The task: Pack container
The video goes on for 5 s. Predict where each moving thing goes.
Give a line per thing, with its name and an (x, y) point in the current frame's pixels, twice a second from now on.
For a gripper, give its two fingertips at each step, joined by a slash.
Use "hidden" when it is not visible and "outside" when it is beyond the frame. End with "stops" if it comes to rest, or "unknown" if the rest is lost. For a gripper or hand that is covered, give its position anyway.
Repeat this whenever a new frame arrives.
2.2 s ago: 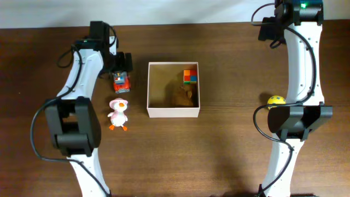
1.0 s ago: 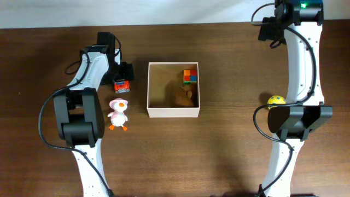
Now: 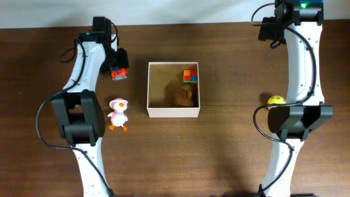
red and grey toy truck: (119, 66) (127, 58) (143, 67) (158, 76) (164, 82) (164, 84) stops
robot's left gripper: (111, 68)/(126, 65) (123, 60)/(140, 58) (150, 69)/(167, 70) (156, 82)/(173, 83) (156, 79)/(172, 80) (154, 81)/(171, 82) (156, 79)/(171, 80) (164, 73)/(174, 74) (171, 74)/(180, 77) (175, 78)/(180, 80) (174, 85)/(179, 88)

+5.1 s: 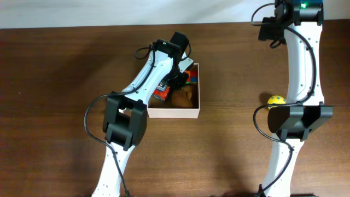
robot's left gripper: (174, 85)/(178, 88) (171, 84)/(175, 86) (171, 74)/(176, 75) (176, 74)/(180, 75) (177, 74)/(180, 75) (177, 74)/(178, 74) (177, 74)/(177, 74) (172, 77)/(172, 77) (165, 74)/(165, 74) (169, 73)/(169, 73) (170, 79)/(170, 79)

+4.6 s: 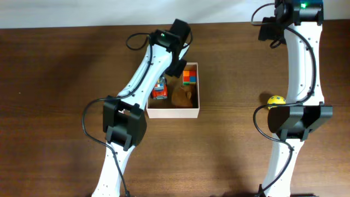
robot's left gripper: (170, 71)/(170, 72) (170, 82)/(170, 82) (170, 83)/(170, 83) (169, 85)/(169, 85) (164, 90)/(164, 90) (169, 90)/(169, 90) (159, 66)/(162, 66) (101, 30)/(118, 27) (77, 34)/(100, 30) (75, 43)/(100, 39) (101, 97)/(124, 95)

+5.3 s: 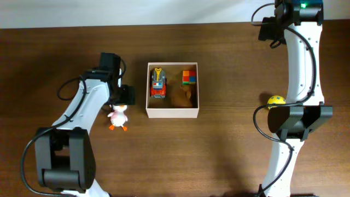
white toy duck with pink hat: (118, 114) (118, 114) (120, 99) (121, 84) (142, 78) (159, 85) (159, 90) (157, 94) (161, 98) stops
robot's left gripper: (103, 102)/(128, 100) (105, 110)/(130, 108) (115, 110)/(120, 110) (114, 82)/(116, 82) (146, 68)/(147, 68) (161, 74)/(162, 74) (161, 83)/(161, 83) (160, 88)/(161, 89) (156, 92)/(163, 95) (156, 96)/(167, 100) (114, 62)/(144, 64)

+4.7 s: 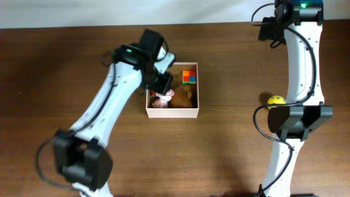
yellow ball with blue marks: (277, 104) (277, 104) (277, 104) (277, 104) (277, 104) (277, 104) (276, 105) (275, 106) (274, 106) (273, 103) (269, 87)
robot's left gripper: (154, 81)/(167, 86) (93, 62)/(125, 57) (75, 64)/(106, 55) stops
robot's right gripper: (269, 36)/(298, 41) (269, 36)/(298, 41) (270, 30)/(299, 35) (270, 39)/(299, 43) (302, 57)/(330, 70) (279, 82)/(305, 93) (267, 92)/(291, 101) (262, 97)/(286, 104) (264, 103)/(279, 107) (266, 103)/(278, 107) (268, 76)/(280, 79)

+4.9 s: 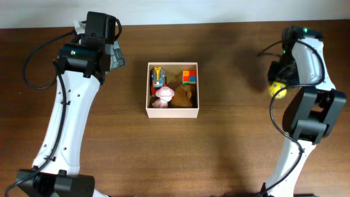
yellow ball with blue marks: (277, 90) (236, 74) (201, 64) (183, 62) (177, 63) (174, 66) (174, 71) (174, 78) stops
robot's right gripper: (271, 84)/(283, 87) (231, 59)/(240, 58) (186, 61)/(194, 57) (173, 56)/(179, 53) (167, 59)/(172, 56) (163, 63)/(173, 57) (160, 66)/(176, 57) (159, 66)/(179, 55) (222, 27)/(249, 24) (230, 26)/(257, 23) (230, 26)/(257, 23)

